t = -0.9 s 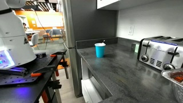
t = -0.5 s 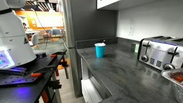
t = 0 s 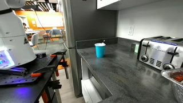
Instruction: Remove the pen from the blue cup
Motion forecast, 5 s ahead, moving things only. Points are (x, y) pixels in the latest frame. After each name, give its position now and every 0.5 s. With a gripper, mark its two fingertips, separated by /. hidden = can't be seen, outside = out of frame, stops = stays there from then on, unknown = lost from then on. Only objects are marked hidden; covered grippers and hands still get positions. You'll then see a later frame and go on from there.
gripper: outside/(85, 0) (98, 21)/(91, 22) (101, 37)/(94, 36) (104, 44)/(98, 42) (106, 47)/(102, 45) (107, 43)/(102, 41) (105, 40)/(100, 38) (100, 41)/(97, 40) (101, 42)/(97, 42) stops

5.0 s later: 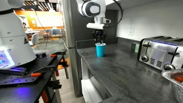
white marker pen with black cap: (100, 48) (100, 48) (100, 48) (100, 47) (101, 45) (100, 38) (102, 30) (108, 38) (109, 54) (109, 61) (110, 64)
gripper: (101, 44)/(97, 43) (103, 44)/(98, 43) (103, 46)/(98, 45) (102, 46)/(100, 45) (103, 44)/(101, 44) (103, 38)/(101, 37) (104, 27)/(101, 27) (112, 34)/(109, 34) (114, 51)/(112, 50) (113, 57)/(111, 56) (118, 58)/(112, 55)

